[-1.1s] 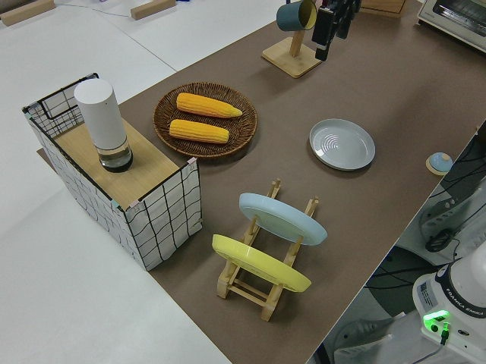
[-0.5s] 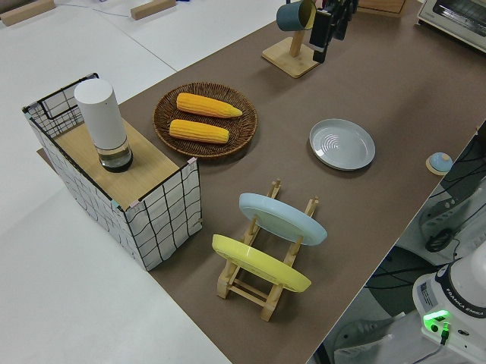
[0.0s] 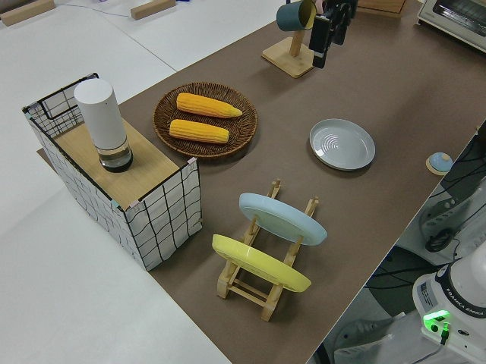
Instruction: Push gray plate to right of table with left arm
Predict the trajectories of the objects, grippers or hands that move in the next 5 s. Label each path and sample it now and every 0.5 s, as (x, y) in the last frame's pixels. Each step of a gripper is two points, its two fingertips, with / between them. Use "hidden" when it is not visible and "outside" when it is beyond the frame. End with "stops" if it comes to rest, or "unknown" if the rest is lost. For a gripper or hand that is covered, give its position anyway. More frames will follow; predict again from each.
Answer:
gray plate: (342, 144) (342, 144) (342, 144) (342, 144) (342, 144) (342, 142) (342, 141) (347, 127) (360, 104) (374, 83) (379, 78)
black robot gripper: (318, 67)/(338, 44) (320, 102)/(340, 77) (321, 137)/(341, 110) (322, 163)/(342, 136) (323, 171)/(341, 145) (326, 168)/(337, 151) (328, 164)/(333, 156) (338, 150)/(341, 146) (356, 126)/(359, 122) (374, 105)/(377, 100) (382, 101)/(384, 90)

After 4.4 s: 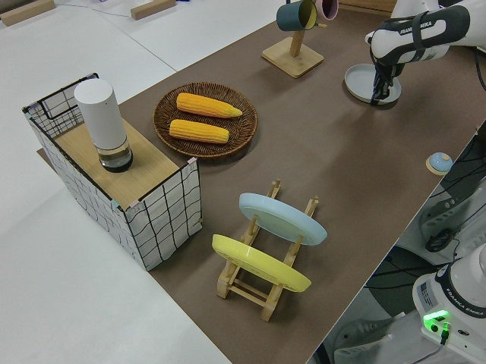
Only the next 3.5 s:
gray plate: (373, 84) (378, 79) (384, 75) stops
black robot gripper: (373, 105)/(375, 102) (380, 102)/(383, 92) (387, 98)/(390, 83) (392, 91)/(394, 74) (394, 82)/(395, 66) (393, 72)/(394, 56) (376, 58)/(385, 42) (359, 44)/(376, 28)

